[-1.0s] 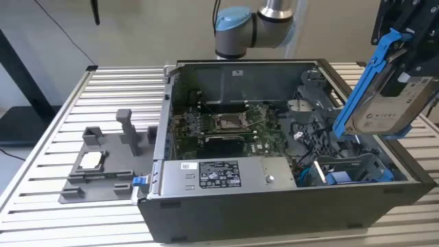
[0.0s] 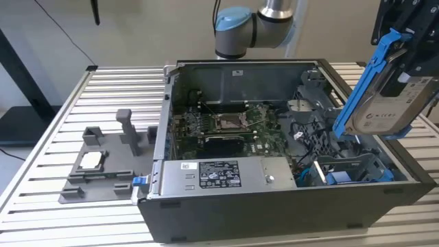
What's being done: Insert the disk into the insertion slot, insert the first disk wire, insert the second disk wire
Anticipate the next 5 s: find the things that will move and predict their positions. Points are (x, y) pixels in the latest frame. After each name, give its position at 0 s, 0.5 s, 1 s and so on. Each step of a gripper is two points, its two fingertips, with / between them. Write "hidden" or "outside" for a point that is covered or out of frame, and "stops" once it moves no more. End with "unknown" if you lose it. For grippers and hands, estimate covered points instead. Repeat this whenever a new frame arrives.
hard drive in blue caddy: (389, 89) (387, 92) (385, 96) (383, 99) (382, 101) (381, 103) (381, 104) (381, 105) (381, 106) (381, 108) (381, 110)
black Robotiq gripper: (390, 95)/(385, 86) (388, 98)/(383, 89) (386, 101)/(381, 92) (384, 104)/(379, 95) (382, 107)/(377, 98) (381, 109)/(376, 100) (380, 109)/(375, 101) (380, 110)/(375, 102) (380, 112)/(376, 103) (380, 114)/(376, 105) (380, 117)/(375, 108)

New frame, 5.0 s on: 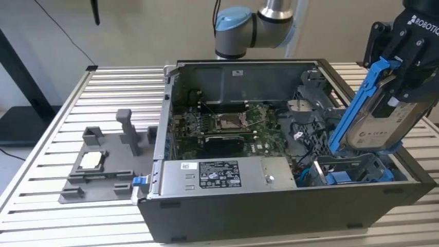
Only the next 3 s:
hard drive in blue caddy: (381, 110) (380, 114) (379, 116) (377, 120) (375, 124) (374, 127) (372, 129)
black Robotiq gripper: (380, 117)/(375, 108) (379, 121)/(374, 112) (378, 123)/(373, 114) (376, 127)/(371, 118) (374, 130)/(369, 121) (373, 133)/(368, 124) (371, 135)/(366, 126)

